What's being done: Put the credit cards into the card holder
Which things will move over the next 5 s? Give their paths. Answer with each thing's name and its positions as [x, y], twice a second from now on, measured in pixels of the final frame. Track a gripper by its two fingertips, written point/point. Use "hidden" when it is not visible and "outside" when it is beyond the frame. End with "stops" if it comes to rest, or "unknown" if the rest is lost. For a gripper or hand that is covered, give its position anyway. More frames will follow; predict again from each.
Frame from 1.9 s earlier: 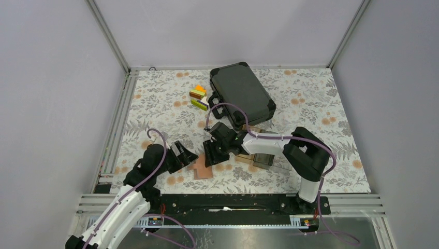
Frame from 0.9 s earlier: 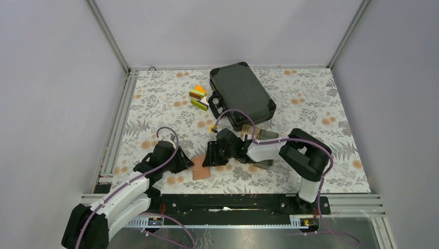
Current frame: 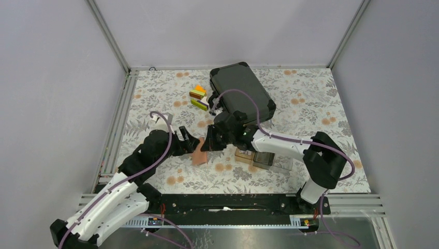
brown leather card holder: [200, 152] [205, 134] [206, 132] [206, 131] [203, 129] [214, 127] [224, 126] [224, 130] [223, 132] [221, 131] [216, 135]
robot's left gripper: [184, 142]/[199, 140] [199, 146]/[217, 151] [205, 140]/[218, 143] [207, 140]/[208, 140] [196, 137]/[198, 136] [209, 131]/[210, 132] [216, 134]/[217, 134] [219, 137]/[224, 139] [226, 140]/[227, 141] [223, 139]/[224, 139] [222, 142]/[225, 141]
robot's right gripper: [203, 149]/[203, 149] [210, 134]/[210, 134] [210, 133]/[210, 133] [207, 129]/[215, 130] [233, 114]/[247, 117] [224, 122]/[233, 120] [221, 121]/[223, 120] [220, 126]/[220, 126] [217, 126]/[223, 124] [217, 127]/[226, 125] [211, 130]/[221, 128]

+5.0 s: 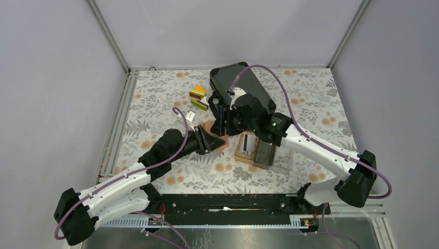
brown leather card holder: [215, 136] [214, 136] [211, 137] [210, 139] stops
robot's left gripper: [222, 142]/[225, 141] [223, 141]/[225, 141] [221, 145]/[222, 145] [218, 146]/[220, 147] [218, 147]/[219, 147] [218, 147]/[219, 148] [217, 149]/[219, 150] [217, 151]/[218, 151] [216, 151]/[217, 151] stops
robot's right gripper: [211, 130]/[221, 128] [208, 129]/[219, 128] [219, 129]/[233, 126] [229, 138]/[233, 137] [230, 138]/[232, 137] [228, 138]/[228, 138] [219, 141]/[219, 141] [216, 144]/[216, 144] [215, 144]/[215, 144] [212, 145]/[212, 145] [213, 141]/[213, 141]

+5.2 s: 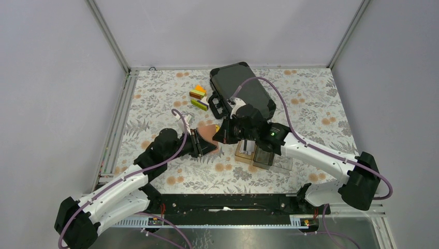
brown leather card holder: [208, 139] [208, 139] [208, 140] [208, 140] [208, 141] [208, 143] [207, 145] [203, 150] [201, 153] [199, 156] [201, 151]
robot's left gripper: [215, 146]/[217, 146] [215, 147]/[217, 147] [215, 147]/[217, 147] [215, 148]/[217, 148] [215, 148]/[217, 148] [215, 149]/[217, 149] [213, 152]/[215, 152] [209, 158]/[212, 158] [206, 161]/[208, 161] [203, 164]/[206, 164] [204, 158]/[206, 158]
robot's right gripper: [214, 138]/[214, 138] [213, 137]/[213, 137] [213, 138]/[213, 138] [213, 140]/[213, 140] [213, 141]/[213, 141] [213, 141]/[213, 141] [211, 144]/[211, 144] [207, 150]/[207, 150] [203, 152]/[203, 152] [201, 156]/[201, 156] [201, 151]/[202, 151]

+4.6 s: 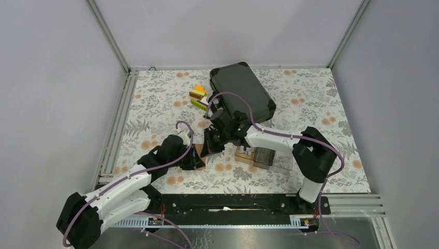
brown leather card holder: [199, 157] [202, 149] [205, 147] [208, 146] [209, 147] [209, 147] [207, 147] [206, 145] [207, 151] [209, 159] [209, 159]
robot's left gripper: [203, 164]/[206, 164] [206, 156]/[208, 157] [211, 151]/[213, 152] [216, 154]/[217, 156] [218, 155]/[218, 157] [218, 156]/[218, 157] [216, 156]/[217, 157] [204, 150]/[214, 157] [169, 135]/[186, 134] [152, 135]/[171, 130] [138, 135]/[158, 128]
robot's right gripper: [201, 156]/[201, 156] [201, 148]/[203, 148] [217, 137]/[229, 134] [219, 148]/[221, 143] [212, 151]/[213, 148] [211, 149]/[211, 148] [208, 149]/[209, 148] [207, 145]/[209, 144] [210, 158]/[212, 157] [207, 155]/[220, 151] [251, 119]/[269, 118]

